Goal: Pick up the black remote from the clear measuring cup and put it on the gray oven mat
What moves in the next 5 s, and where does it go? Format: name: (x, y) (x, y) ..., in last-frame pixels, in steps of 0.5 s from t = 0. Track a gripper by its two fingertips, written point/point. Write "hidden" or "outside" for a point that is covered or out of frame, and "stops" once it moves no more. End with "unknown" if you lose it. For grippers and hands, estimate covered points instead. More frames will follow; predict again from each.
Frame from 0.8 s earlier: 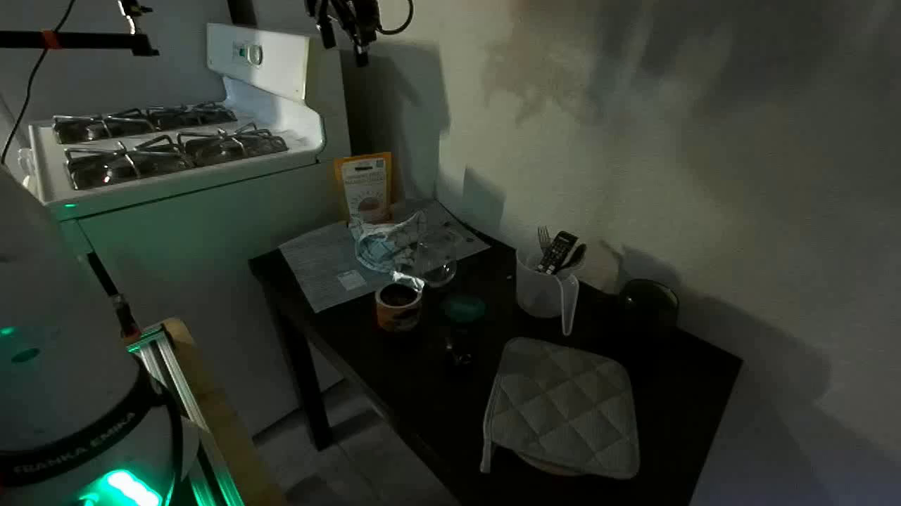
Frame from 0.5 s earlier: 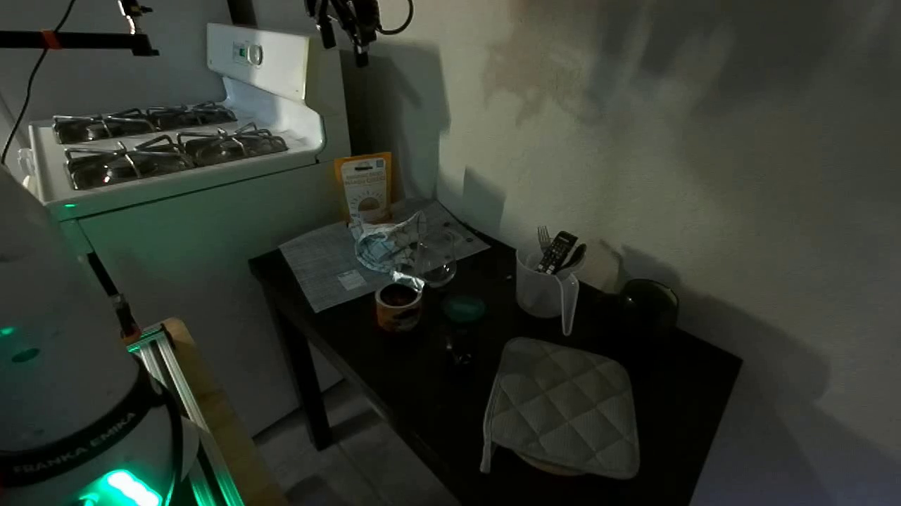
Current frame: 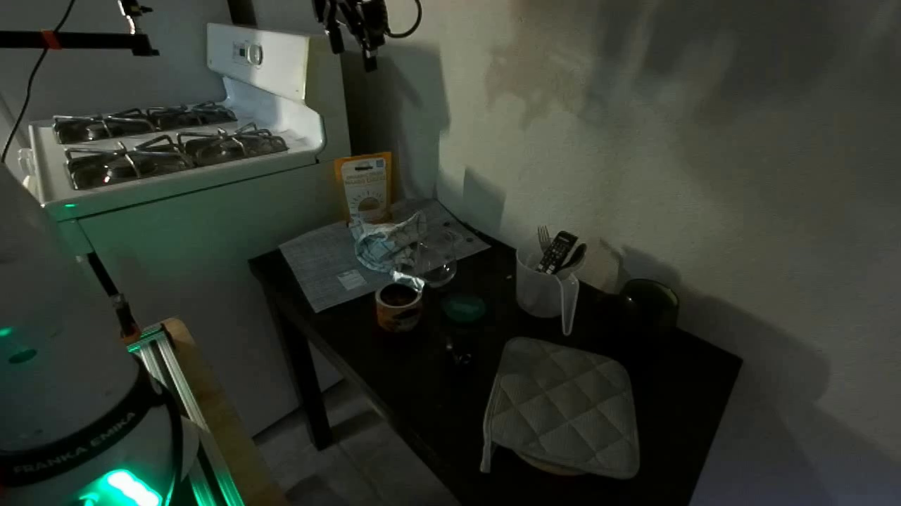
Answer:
gripper: (372, 70)/(342, 54) (448, 136)/(416, 123) (472, 173)/(441, 158) (512, 186)/(480, 171) (552, 259)/(517, 242) (557, 263)/(522, 245) (571, 264)/(538, 244) (573, 261)/(541, 242) (573, 259)/(553, 247) (562, 251)/(552, 246) (558, 237)/(548, 232)

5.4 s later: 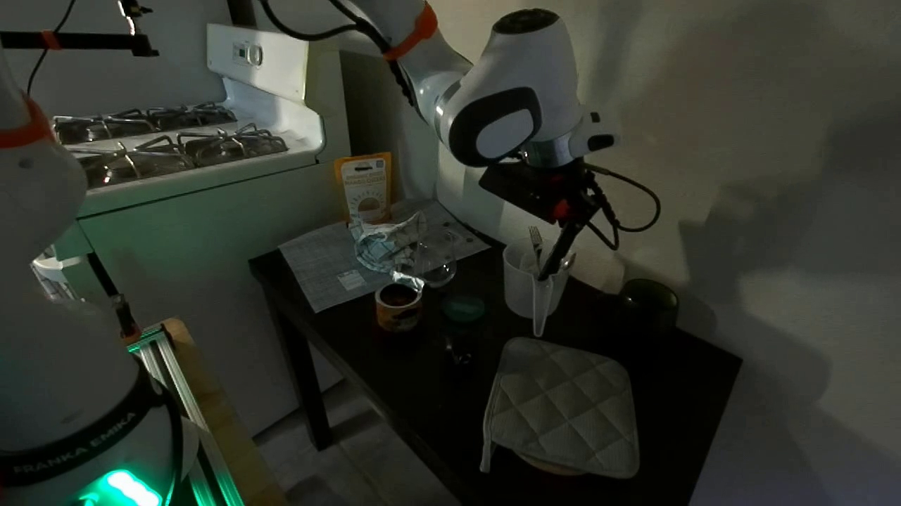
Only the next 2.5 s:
black remote: (560, 249) (560, 220) (541, 269) (521, 323) (522, 368) (559, 395)
gripper: (577, 231)/(565, 225) (586, 196)/(575, 188) (578, 244)/(567, 230) (563, 317)/(555, 300) (555, 371)/(550, 355) (598, 402)/(590, 372)

